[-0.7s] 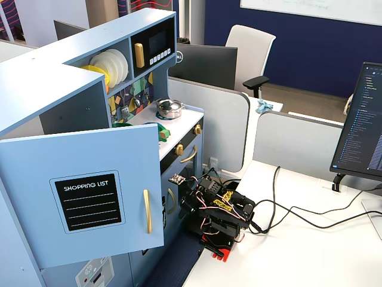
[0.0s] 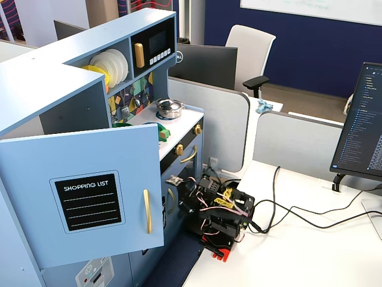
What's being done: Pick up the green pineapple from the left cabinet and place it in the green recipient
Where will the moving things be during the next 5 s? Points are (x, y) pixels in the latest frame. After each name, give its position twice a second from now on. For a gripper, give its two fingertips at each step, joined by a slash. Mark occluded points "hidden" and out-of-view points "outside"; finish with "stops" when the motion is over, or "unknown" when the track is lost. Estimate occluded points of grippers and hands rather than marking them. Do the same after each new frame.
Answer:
green toy pineapple: hidden hidden hidden hidden hidden hidden hidden (155, 159) (152, 135) (139, 121) (124, 122)
black robot gripper: (180, 216)/(178, 218) (162, 206)/(159, 214) (144, 196)/(140, 209) (127, 187)/(121, 205) (114, 183)/(110, 201) (105, 188)/(103, 200) (111, 183)/(109, 194) (139, 168)/(136, 178) (154, 137)/(148, 145) (142, 123)/(136, 130) (129, 123)/(121, 131)

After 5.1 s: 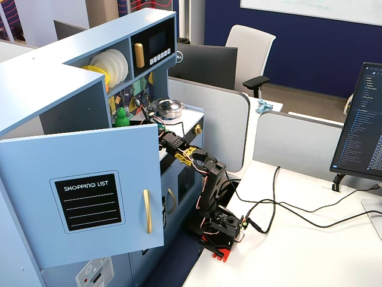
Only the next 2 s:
black robot gripper: (129, 121)/(119, 131) (142, 124)/(132, 137) (171, 193)/(175, 205) (178, 207)/(178, 213) (181, 216)/(180, 218)

